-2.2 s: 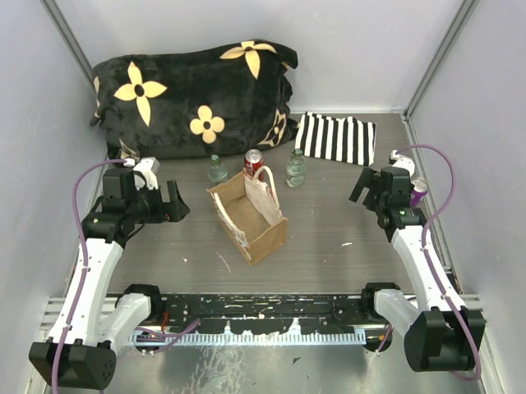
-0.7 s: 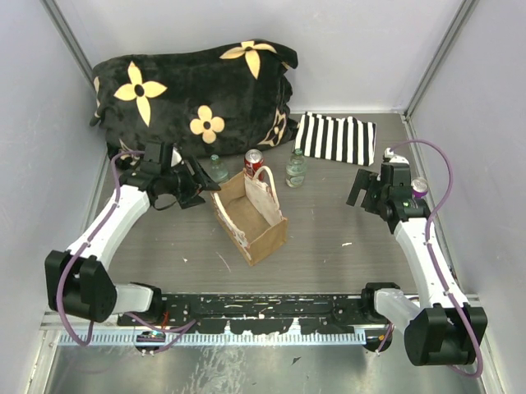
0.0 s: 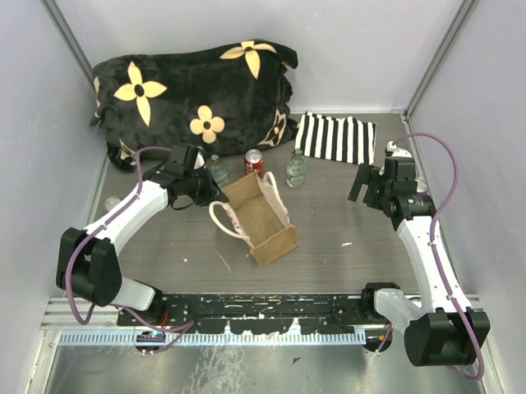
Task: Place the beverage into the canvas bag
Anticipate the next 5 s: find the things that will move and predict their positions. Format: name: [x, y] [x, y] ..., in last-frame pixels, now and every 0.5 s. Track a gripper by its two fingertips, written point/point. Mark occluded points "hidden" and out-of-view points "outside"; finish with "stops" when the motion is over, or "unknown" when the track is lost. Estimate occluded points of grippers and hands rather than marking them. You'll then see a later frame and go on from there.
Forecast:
tan canvas bag: [258, 219] [273, 227] [281, 234] stops
robot's left gripper: [226, 201]/[226, 201] [245, 200]/[245, 200] [258, 207]/[258, 207] [256, 197]/[266, 199] [246, 174]/[270, 180] [212, 155]/[239, 162] [202, 151]/[230, 155] [201, 161]/[227, 162] [207, 161]/[223, 162] [205, 162]/[228, 163] [205, 162]/[229, 162]

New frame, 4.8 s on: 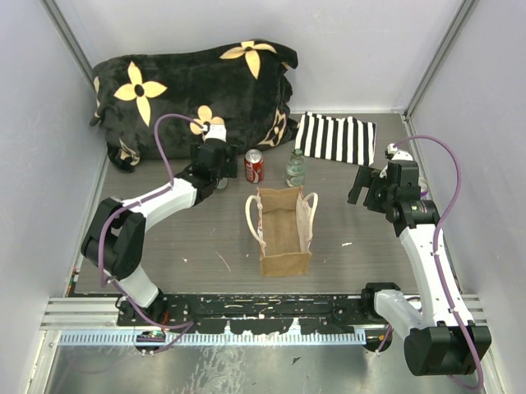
clear glass bottle: [219, 173] [219, 173] [219, 173] [219, 176] [220, 177] [221, 178] [219, 183] [226, 174] [250, 156] [273, 177] [280, 198]
robot's left gripper: [204, 162]/[230, 163] [206, 161]/[227, 162] [209, 160]/[224, 161] [210, 162]/[225, 164] [218, 162]/[225, 163] [217, 162]/[224, 163] [216, 166]/[223, 167] [220, 154]/[228, 156] [244, 132]/[252, 134] [276, 150]/[283, 154] [282, 174]/[289, 179]

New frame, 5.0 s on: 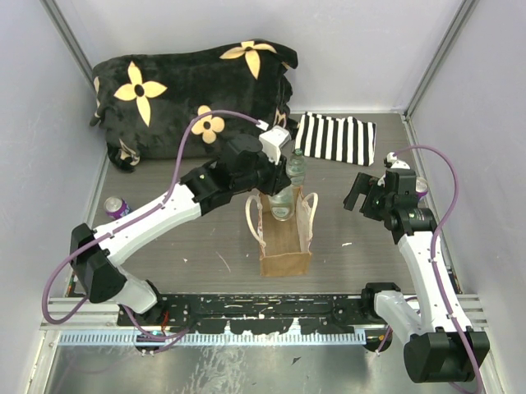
clear glass bottle: [280, 199] [280, 206] [284, 210] [287, 213] stops
robot's left gripper: [282, 176]/[289, 180] [282, 185]/[289, 189] [286, 187]/[293, 191] [289, 189]/[296, 193] [290, 192]/[296, 196] [287, 185]/[308, 198] [283, 176]/[308, 192] [247, 149]/[274, 158] [199, 155]/[227, 158] [196, 160]/[224, 162] [197, 161]/[225, 164]
robot's right gripper: [346, 201]/[374, 210] [346, 201]/[374, 210] [346, 201]/[374, 210] [346, 201]/[374, 210] [347, 201]/[376, 210] [347, 202]/[376, 211] [346, 196]/[375, 205] [337, 161]/[365, 168] [287, 153]/[315, 152] [283, 154]/[311, 154] [282, 157]/[306, 157]

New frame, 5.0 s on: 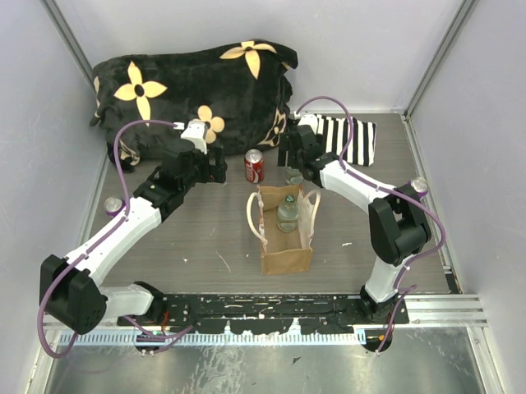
clear glass bottle: [295, 169] [294, 168] [294, 168] [294, 168] [293, 168] [293, 168] [292, 167] [279, 168] [275, 189] [274, 202] [271, 209]
robot's right gripper: [283, 157]/[306, 157] [287, 156]/[304, 156] [287, 156]/[305, 156] [286, 154]/[306, 154] [292, 151]/[302, 151] [292, 152]/[302, 152] [292, 148]/[302, 148] [275, 145]/[286, 144] [270, 167]/[282, 165] [271, 178]/[282, 176] [267, 186]/[277, 184]

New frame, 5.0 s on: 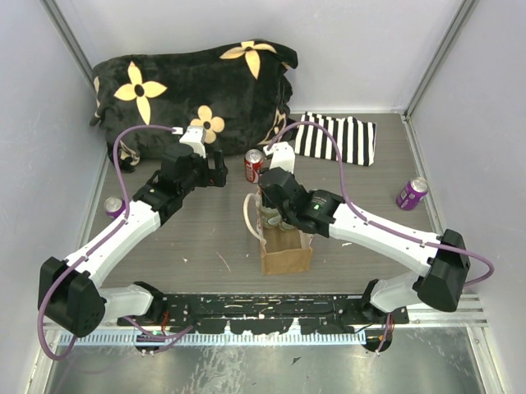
clear glass bottle: [271, 210] [270, 216] [271, 221] [271, 222] stops
robot's right gripper: [266, 186]/[277, 184] [264, 193]/[274, 191] [264, 201]/[274, 199] [264, 200]/[274, 198] [259, 206]/[280, 201] [257, 204]/[280, 199] [252, 174]/[279, 170] [341, 126]/[369, 136] [409, 181]/[434, 198] [411, 179]/[437, 196] [404, 183]/[429, 200]

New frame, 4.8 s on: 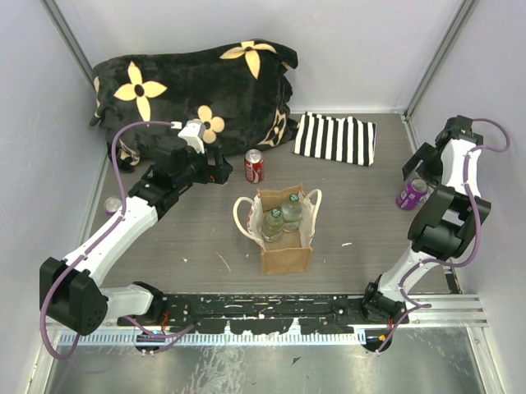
purple soda can: [413, 194] [413, 194] [411, 194] [376, 158] [330, 150] [315, 160] [310, 173] [304, 183] [300, 186] [293, 175] [267, 176]
robot's right gripper: [406, 180]/[431, 197] [404, 187]/[426, 201] [404, 188]/[421, 199] [370, 154]/[388, 162] [320, 141]/[340, 145] [315, 160]/[335, 164] [305, 175]/[325, 178] [301, 178]/[321, 181] [296, 184]/[316, 186] [301, 193]/[302, 193] [300, 195]/[306, 195]

